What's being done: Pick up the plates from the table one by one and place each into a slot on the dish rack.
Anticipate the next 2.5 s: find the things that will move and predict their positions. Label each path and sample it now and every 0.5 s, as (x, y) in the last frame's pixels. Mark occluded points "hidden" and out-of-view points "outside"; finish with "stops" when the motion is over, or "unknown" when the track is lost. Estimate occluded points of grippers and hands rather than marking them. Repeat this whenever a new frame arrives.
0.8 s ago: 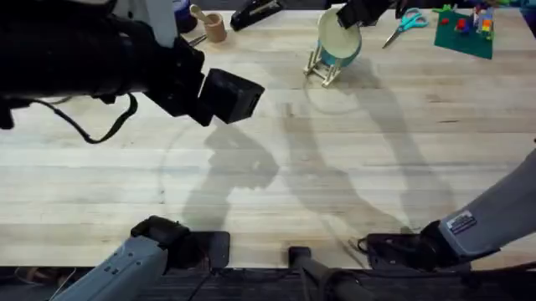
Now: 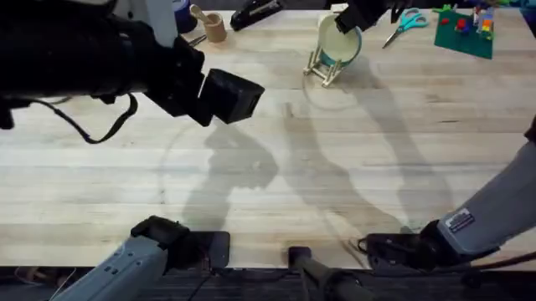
cream plate: (338, 38) (338, 41) (337, 43) (336, 46) (334, 49) (332, 52)

